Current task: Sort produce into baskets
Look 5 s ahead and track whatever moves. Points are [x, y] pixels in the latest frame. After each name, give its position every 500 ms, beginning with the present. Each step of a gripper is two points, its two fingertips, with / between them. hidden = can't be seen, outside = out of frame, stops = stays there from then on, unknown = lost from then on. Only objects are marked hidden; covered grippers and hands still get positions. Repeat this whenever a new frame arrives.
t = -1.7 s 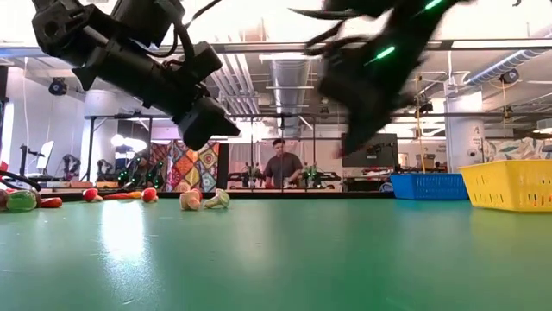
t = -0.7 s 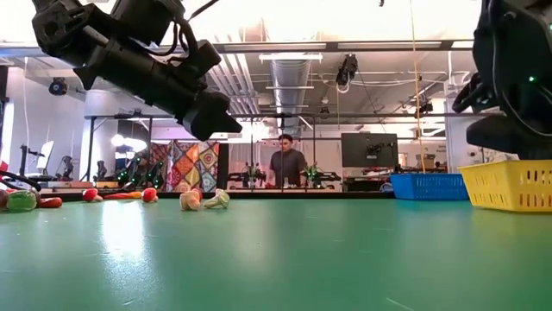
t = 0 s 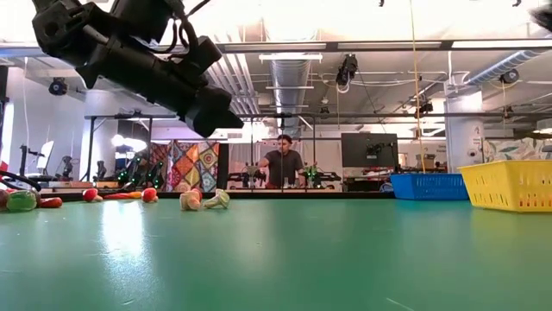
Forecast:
robot's left gripper: [239, 121]/[243, 124] [249, 90]/[253, 91] [264, 91]/[269, 93] [294, 114]/[299, 118] [298, 108]/[303, 112] [338, 101]/[338, 101] [333, 118]/[333, 119] [337, 111]/[337, 111] [338, 111]/[339, 111] [339, 109]/[340, 108] [343, 102]/[345, 101]
robot's right gripper: outside outside outside outside outside outside [535, 176]/[535, 175] [545, 178]/[550, 174] outside outside outside

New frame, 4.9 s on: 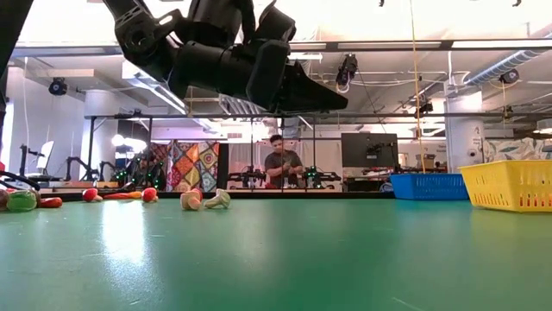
robot's left gripper: [343, 102]/[345, 101] [343, 102]/[345, 101] [344, 101]/[345, 100] [344, 100]/[345, 99] [343, 103]/[345, 102] [333, 96]/[333, 95] [289, 143]/[289, 144] [175, 142]/[175, 142] [45, 134]/[44, 135] outside outside
robot's right gripper: outside outside outside outside [538, 125]/[539, 124] [540, 183]/[544, 181] [439, 124]/[452, 122] [337, 113]/[342, 109] [270, 134]/[275, 128] [261, 126]/[265, 122] [253, 90]/[257, 90]

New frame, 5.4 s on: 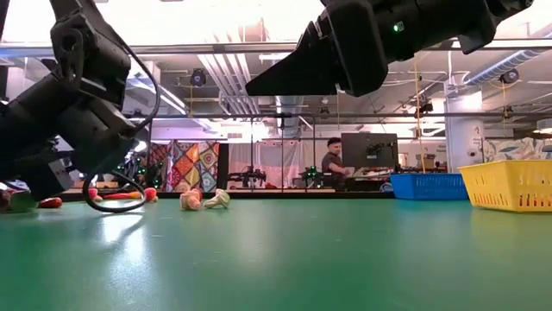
orange pepper: hidden hidden hidden hidden hidden hidden hidden [287, 188] [298, 203] [286, 209] [284, 206]
white mushroom: [3, 200] [3, 200] [3, 200] [4, 199] [5, 198] [6, 197] [151, 163] [285, 133] [331, 195] [347, 201] [347, 201]
red-capped mushroom: [190, 201] [190, 201] [190, 201] [190, 201] [190, 201] [190, 201] [199, 201] [207, 201] stops
robot's left gripper: outside outside outside outside outside outside [66, 168]/[66, 168] [293, 167]/[293, 167] [307, 205]/[309, 205] [300, 176]/[301, 174] [257, 97]/[258, 92]
robot's right gripper: [252, 88]/[256, 86] [251, 94]/[255, 91] [249, 92]/[253, 91] [251, 97]/[254, 95] [252, 99]/[255, 97] [254, 102]/[256, 99] [273, 127]/[276, 115] [372, 133]/[365, 133] [353, 168]/[348, 167] [327, 178]/[325, 176] [283, 203]/[293, 199]

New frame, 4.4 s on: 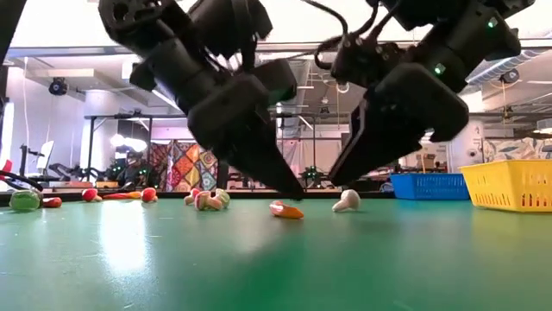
orange pepper: [286, 210] [284, 206] [282, 203] [328, 157] [475, 132] hidden hidden hidden hidden hidden hidden
robot's left gripper: [300, 195]/[302, 194] [269, 106]/[269, 102] [229, 90]/[228, 85] [229, 95]/[227, 90] [212, 103]/[208, 97] [208, 98]/[203, 92] [225, 75]/[223, 67] [224, 57]/[227, 56] [173, 86]/[176, 88] [139, 150]/[149, 153] [135, 172]/[152, 176]
robot's right gripper: [333, 178]/[331, 176] [289, 195]/[298, 191] [275, 215]/[283, 212] [322, 137]/[322, 137] [495, 140]/[495, 140] [518, 168]/[519, 168] [515, 177]/[525, 172] [437, 121]/[447, 121] [341, 67]/[347, 70] [336, 90]/[341, 91] [336, 111]/[340, 110]

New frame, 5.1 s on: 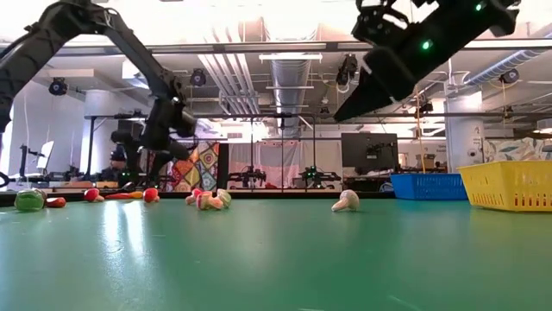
robot's left gripper: [132, 177]/[148, 180] [143, 187]/[159, 190] [146, 177]/[156, 180] [146, 189]/[155, 190] [143, 187]/[152, 188] [140, 167]/[149, 170] [136, 167]/[136, 168] [113, 166]/[113, 166] [115, 170]/[115, 170] [106, 181]/[106, 181] [113, 183]/[113, 183]
robot's right gripper: [336, 116]/[341, 114] [325, 120]/[330, 118] [309, 120]/[312, 121] [314, 140]/[317, 140] [312, 138]/[315, 137] [304, 123]/[306, 125] [302, 119]/[305, 122] [301, 116]/[303, 118] [294, 118]/[298, 121] [291, 111]/[295, 113] [282, 93]/[285, 98]

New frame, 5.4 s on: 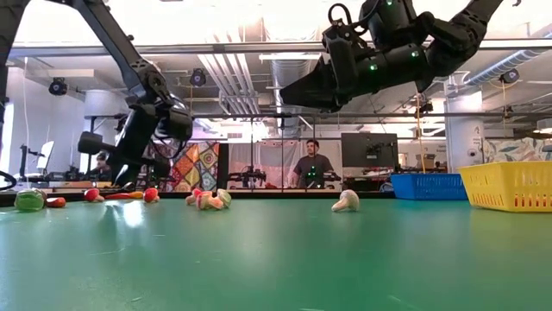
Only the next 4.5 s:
green basket: hidden hidden hidden hidden hidden hidden hidden [17, 184] [38, 185] [52, 185]
robot's left gripper: [113, 184]/[113, 184] [115, 184]/[115, 184] [119, 167]/[119, 167] [6, 101]/[6, 100] outside outside outside outside [69, 172]/[74, 170] [133, 143]/[142, 143]
robot's right gripper: [282, 94]/[285, 99] [282, 94]/[285, 99] [278, 109]/[281, 112] [254, 118]/[260, 121] [242, 104]/[248, 108] [246, 119]/[251, 122] [254, 134]/[257, 137] stops

